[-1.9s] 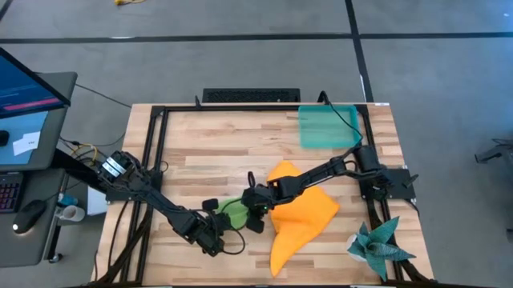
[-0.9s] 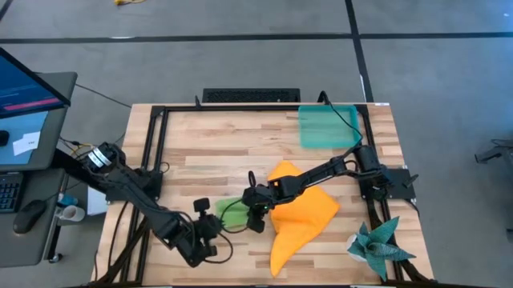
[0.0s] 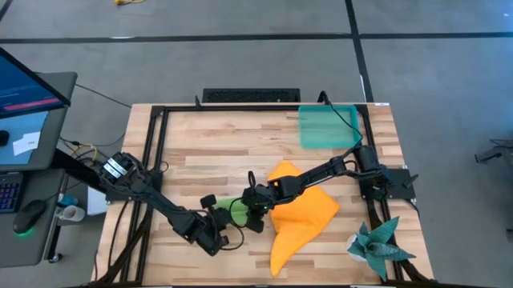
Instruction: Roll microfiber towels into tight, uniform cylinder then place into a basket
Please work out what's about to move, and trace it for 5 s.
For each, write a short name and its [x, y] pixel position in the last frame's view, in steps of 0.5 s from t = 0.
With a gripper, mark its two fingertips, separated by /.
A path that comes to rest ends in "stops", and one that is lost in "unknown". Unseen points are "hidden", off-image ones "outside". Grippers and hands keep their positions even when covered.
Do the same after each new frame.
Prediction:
robot's left gripper: [226, 216]/[227, 218] [226, 216]/[226, 218] [226, 216]/[226, 218] [226, 216]/[226, 217] [226, 216]/[227, 218] [226, 217]/[227, 218] [227, 216]/[227, 218] [227, 216]/[227, 218] [226, 213]/[228, 219] [225, 214]/[227, 223] [226, 226]/[227, 236]
robot's right gripper: [248, 216]/[248, 216] [248, 218]/[248, 216] [249, 214]/[250, 210] [260, 203]/[261, 198] [267, 215]/[267, 209] [256, 221]/[255, 211] [250, 223]/[247, 212] [250, 218]/[249, 212] stops

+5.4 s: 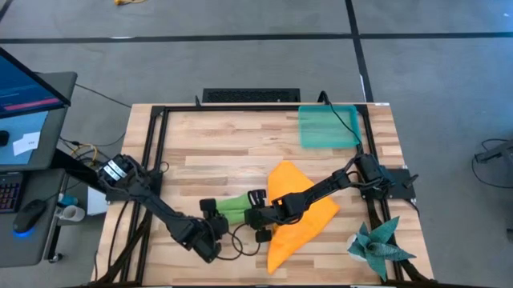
green microfiber towel: [236, 211] [236, 214] [237, 230] stops
robot's left gripper: [224, 215]/[225, 224] [219, 219]/[220, 224] [219, 243]/[219, 245] [217, 240]/[218, 242] [218, 236]/[219, 243] [210, 228]/[211, 235] [225, 248]/[223, 255] [230, 233]/[230, 240] [223, 229]/[224, 236] stops
robot's right gripper: [250, 217]/[250, 214] [251, 224]/[251, 222] [256, 241]/[256, 239] [252, 236]/[253, 235] [251, 236]/[252, 234] [251, 235]/[252, 234] [251, 235]/[251, 234] [251, 235]/[251, 234] [251, 237]/[252, 234] [249, 236]/[251, 232] [250, 235]/[252, 229]

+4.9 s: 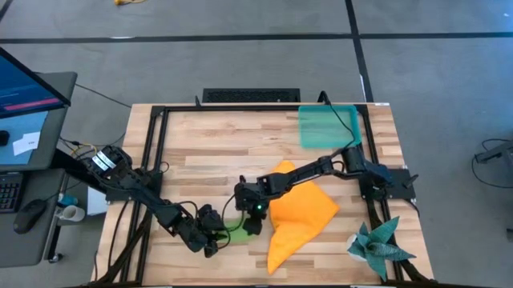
robot's left gripper: [222, 230]/[223, 236] [223, 229]/[224, 235] [224, 229]/[225, 234] [224, 228]/[226, 234] [225, 227]/[226, 233] [229, 225]/[231, 232] stops
robot's right gripper: [249, 236]/[251, 230] [254, 228]/[256, 221] [251, 238]/[248, 228] [241, 237]/[239, 231] [244, 230]/[244, 228] [249, 226]/[249, 225] [249, 223]/[249, 223] [249, 223]/[249, 223] [248, 224]/[247, 221] [252, 210]/[252, 205] [262, 222]/[261, 217]

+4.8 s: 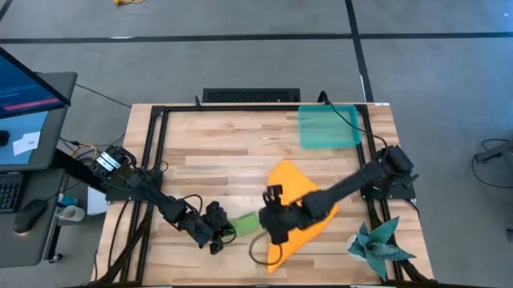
robot's left gripper: [231, 228]/[231, 232] [231, 228]/[231, 232] [231, 228]/[232, 231] [233, 225]/[234, 228] [235, 220]/[236, 224] [235, 220]/[236, 223] [235, 220]/[236, 223] [235, 220]/[236, 223] [236, 219]/[237, 222] [239, 217]/[240, 221] [233, 217]/[234, 221]
robot's right gripper: [261, 213]/[261, 209] [255, 229]/[254, 225] [251, 237]/[247, 225] [245, 235]/[241, 224] [246, 225]/[242, 214] [246, 225]/[242, 214] [245, 222]/[241, 211] [245, 226]/[241, 216] [247, 224]/[243, 213] [250, 218]/[247, 209] [248, 214]/[248, 212]

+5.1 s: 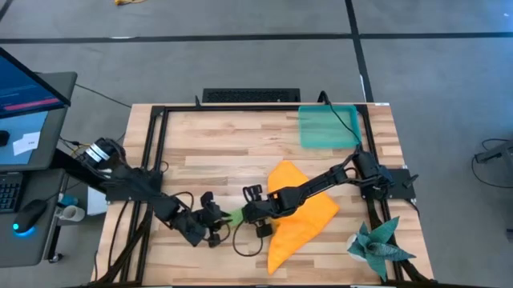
green microfiber towel: [243, 215] [252, 205] [261, 178] [283, 160] [305, 141] [322, 127] [321, 129] [320, 132] stops
robot's right gripper: [250, 213]/[250, 211] [256, 201]/[255, 199] [266, 178]/[265, 175] [294, 143]/[295, 140] [315, 127]/[315, 124] [324, 124]/[325, 122] [323, 127]/[323, 124] [323, 131]/[324, 128] [320, 137]/[320, 135] [320, 138]/[320, 134] [319, 141]/[319, 131]

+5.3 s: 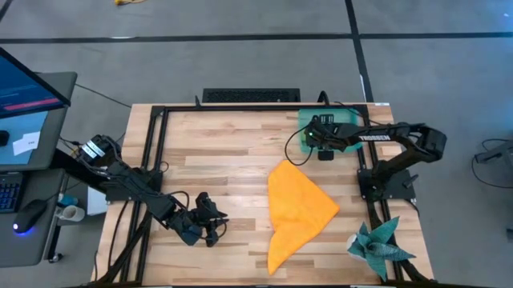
orange microfiber towel: [297, 211] [297, 211] [297, 211] [297, 211] [297, 212] [294, 213] [285, 217] [281, 221] stops
robot's left gripper: [228, 216]/[229, 220] [228, 216]/[229, 220] [229, 213]/[230, 217] [232, 204]/[233, 208] [235, 189]/[237, 197] [236, 172]/[239, 181] [227, 179]/[230, 187] [225, 179]/[228, 187] [238, 181]/[241, 189] [241, 177]/[244, 183] [242, 178]/[246, 184]
robot's right gripper: [320, 139]/[321, 130] [316, 132]/[317, 125] [315, 134]/[316, 130] [305, 165]/[307, 161] [286, 180]/[288, 176] [282, 181]/[284, 178] [253, 196]/[254, 193] [263, 194]/[264, 190] [287, 183]/[289, 179] [303, 182]/[305, 178] [305, 182]/[307, 179]

